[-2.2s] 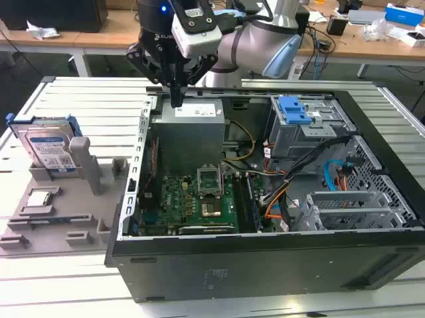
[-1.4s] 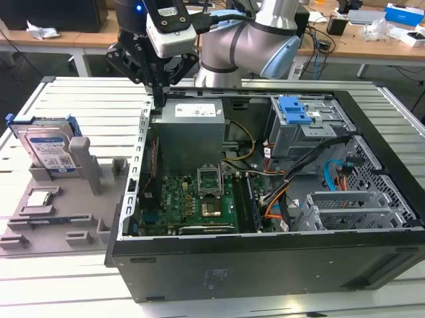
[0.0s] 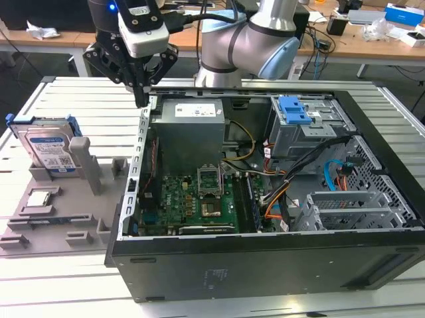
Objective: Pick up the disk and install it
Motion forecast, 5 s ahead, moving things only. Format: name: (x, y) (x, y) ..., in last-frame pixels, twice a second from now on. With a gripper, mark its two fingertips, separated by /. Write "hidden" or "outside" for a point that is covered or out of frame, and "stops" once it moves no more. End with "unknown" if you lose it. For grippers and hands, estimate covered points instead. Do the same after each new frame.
black two-finger gripper: (139, 107)/(145, 107) (131, 107)/(137, 107) (122, 107)/(128, 107) (113, 107)/(119, 107) (107, 107)/(113, 106) (101, 107)/(107, 106) (95, 107)/(101, 106) (89, 107)/(95, 106) (82, 107)/(89, 106) (77, 107)/(84, 106) (69, 107)/(76, 106)

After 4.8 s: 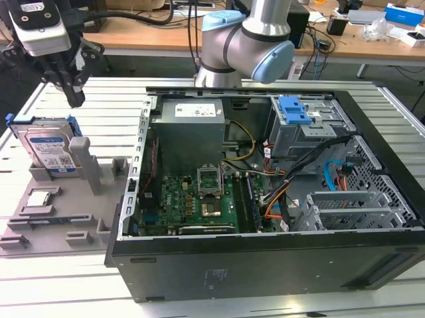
black two-finger gripper: (74, 107)/(80, 106) (63, 107)/(70, 106) (55, 107)/(61, 106) (46, 107)/(53, 106) (37, 107)/(44, 106) (27, 107)/(34, 106) (15, 107)/(22, 106) outside outside outside outside

